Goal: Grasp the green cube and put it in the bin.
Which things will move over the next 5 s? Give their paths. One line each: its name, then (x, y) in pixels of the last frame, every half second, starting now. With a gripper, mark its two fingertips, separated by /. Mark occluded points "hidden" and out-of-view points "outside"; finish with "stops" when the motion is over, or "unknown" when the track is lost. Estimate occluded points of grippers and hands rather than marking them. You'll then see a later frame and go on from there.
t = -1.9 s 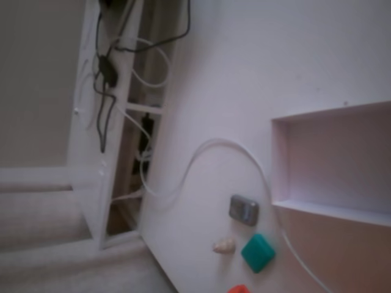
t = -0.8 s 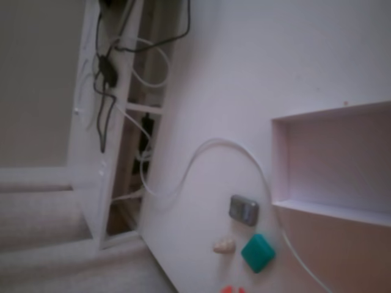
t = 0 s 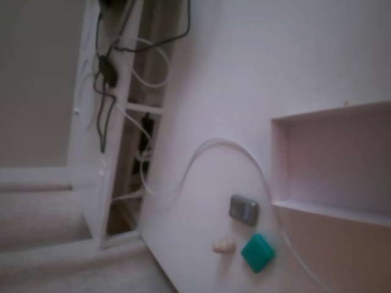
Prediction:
green cube: (258, 253) (258, 253) (258, 253) (258, 253) (258, 253) (258, 253) (256, 250) (254, 247) (250, 243) (236, 234) (177, 225)
orange gripper: outside outside (189, 258)/(211, 292) (215, 248)/(235, 283) (231, 242)/(253, 275) (235, 242)/(260, 269) (240, 240)/(265, 265) (242, 240)/(266, 260) (238, 238)/(261, 256) (224, 230)/(247, 247) (163, 223)/(188, 231)

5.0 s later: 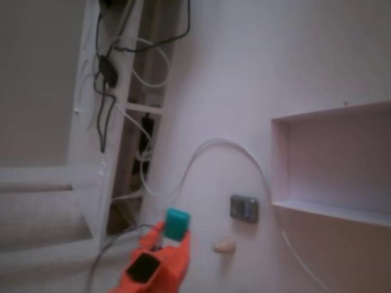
green cube: (177, 225) (199, 206) (274, 190) (301, 172) (313, 161) (313, 157) (309, 156) stops
orange gripper: (163, 223)/(188, 231) (182, 200)/(214, 218) (254, 178)/(288, 206) (278, 161)/(315, 189) (288, 152)/(325, 181) (273, 157)/(307, 183) (192, 194)/(225, 210) (159, 251)/(193, 257) (191, 278)/(222, 281) (221, 281)/(242, 284) (241, 283)/(249, 284)

